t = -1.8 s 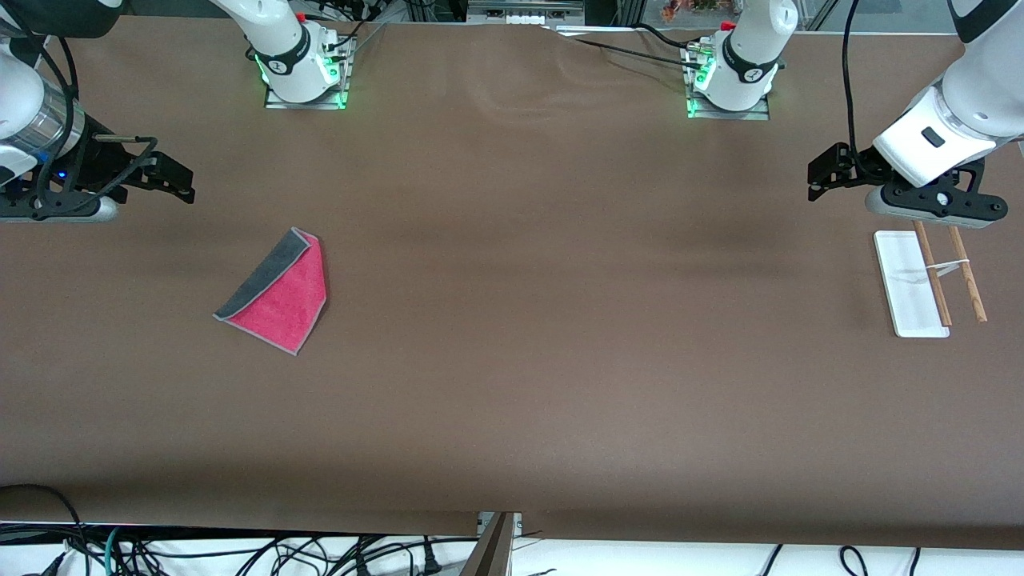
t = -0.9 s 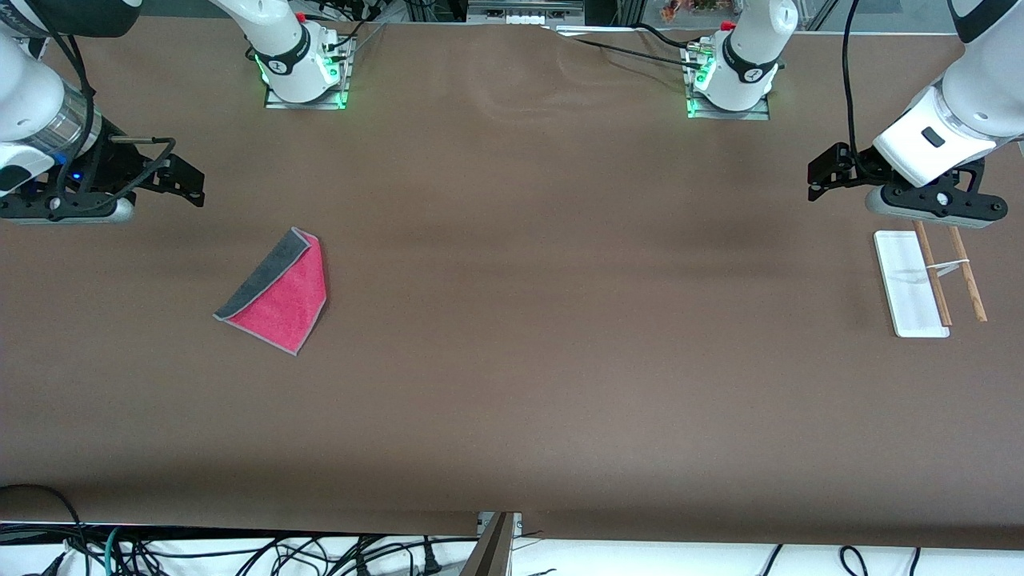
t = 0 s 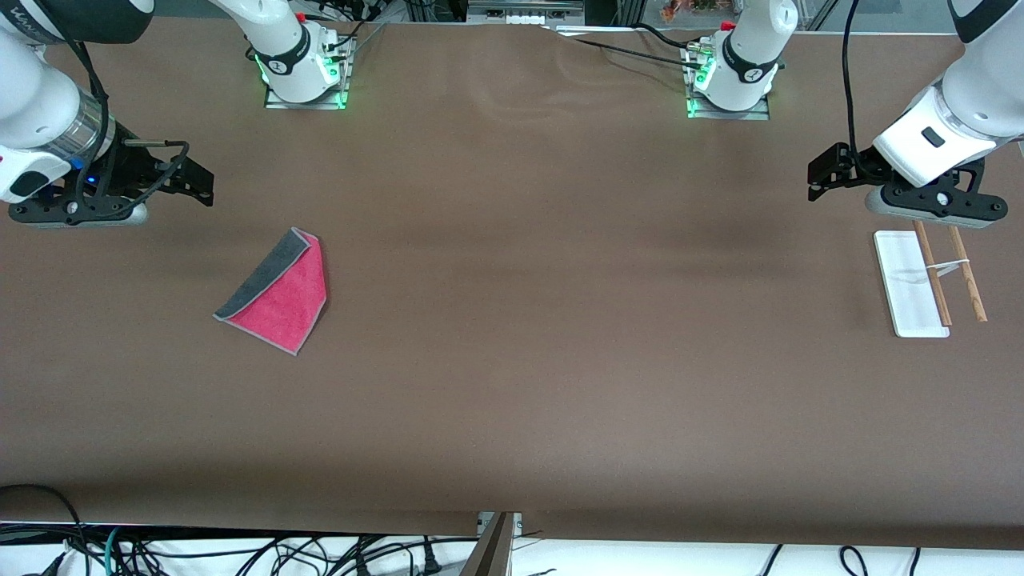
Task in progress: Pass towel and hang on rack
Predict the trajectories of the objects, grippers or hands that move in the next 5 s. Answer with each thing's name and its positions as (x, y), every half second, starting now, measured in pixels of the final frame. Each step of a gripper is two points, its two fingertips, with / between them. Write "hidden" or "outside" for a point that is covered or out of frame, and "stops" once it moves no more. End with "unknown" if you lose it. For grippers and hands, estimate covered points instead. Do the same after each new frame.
robot's right gripper: (145, 202)/(207, 201) (156, 207)/(217, 199) (186, 237)/(233, 210) (190, 284)/(220, 247) (211, 316)/(229, 277) (216, 340)/(228, 299) (223, 338)/(233, 301) (230, 324)/(232, 314) (226, 325)/(230, 311) (226, 318)/(226, 317) (233, 324)/(233, 324)

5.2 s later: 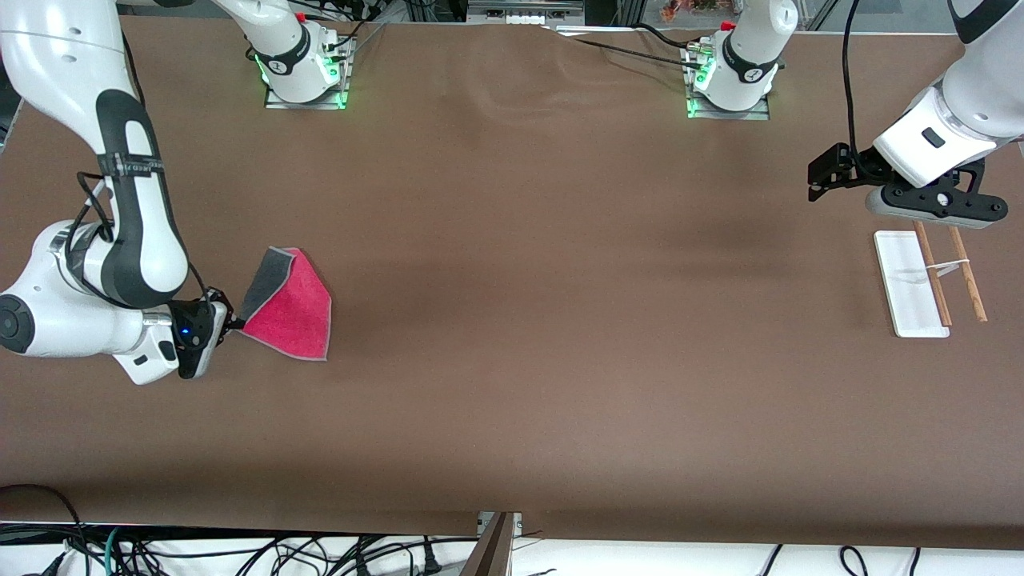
pink and grey towel: (288, 307) (293, 315) (365, 280) (440, 244) (512, 218) (539, 224) (570, 215) (586, 216) stops
robot's left gripper: (813, 195)/(876, 205) (814, 193)/(877, 203) (814, 189)/(876, 199) (786, 182)/(844, 194) (729, 156)/(766, 190) (691, 163)/(696, 215) (651, 222)/(644, 268) (627, 235)/(620, 276) (611, 228)/(603, 266) (597, 223)/(590, 255) (590, 237)/(590, 239)
robot's right gripper: (239, 323)/(239, 322) (263, 288)/(264, 288) (343, 240)/(343, 239) (430, 195)/(430, 195) (502, 177)/(503, 177) (547, 177)/(548, 177) (582, 172)/(583, 172) (602, 170)/(603, 170) stops

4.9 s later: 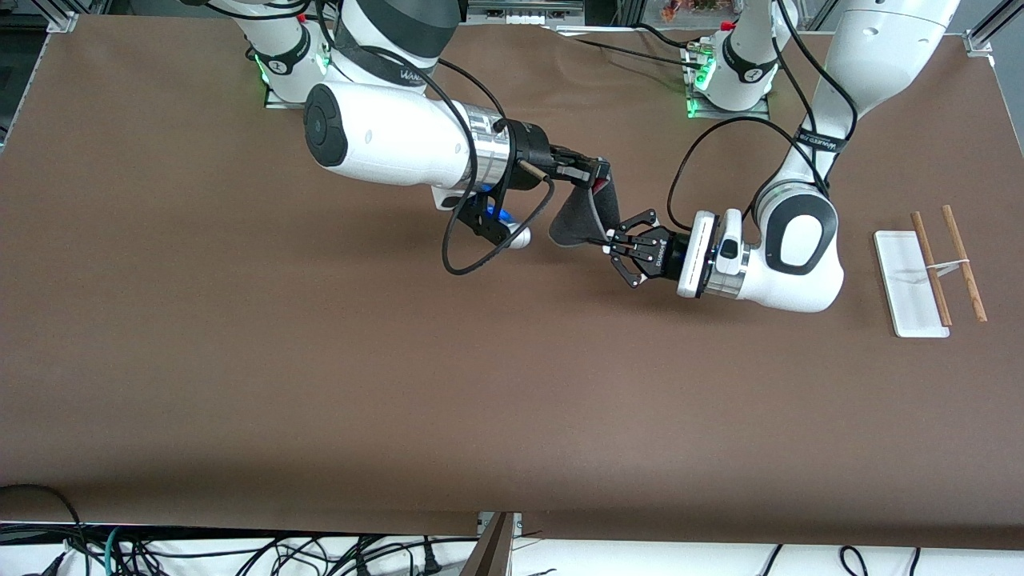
pink and grey towel: (584, 214) (578, 238) (572, 262) (575, 263) (635, 298) (725, 279) (796, 269) (866, 260) (936, 251) (946, 251) (947, 252)
robot's left gripper: (591, 236)/(590, 240) (590, 238)/(590, 239) (590, 238)/(590, 239) (593, 240)/(593, 241) (656, 252)/(656, 253) (763, 261)/(763, 262) (912, 253)/(912, 254) (1017, 221)/(1018, 221) outside outside outside
robot's right gripper: (604, 170)/(604, 170) (604, 170)/(604, 170) (594, 170)/(609, 177) (512, 208)/(556, 229) (352, 239)/(407, 245) (269, 263)/(327, 269) (245, 266)/(304, 274) (220, 264)/(282, 268) (171, 226)/(234, 227) (162, 209)/(224, 210) (161, 211)/(224, 212)

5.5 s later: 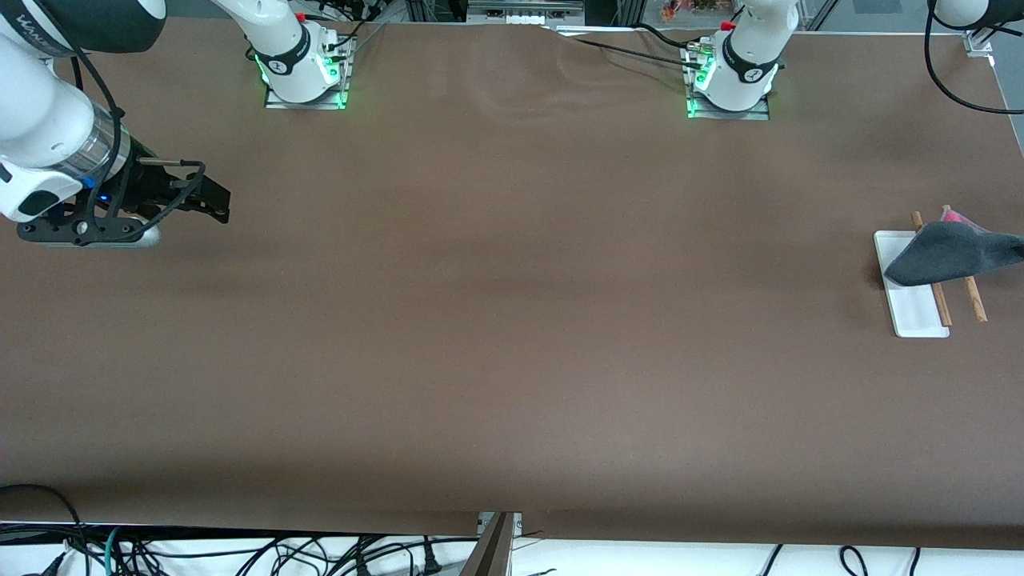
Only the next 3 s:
robot's left gripper: outside outside (1014, 251)/(1021, 257) (1001, 252)/outside (1007, 253)/outside (985, 250)/outside (897, 237)/(955, 253)

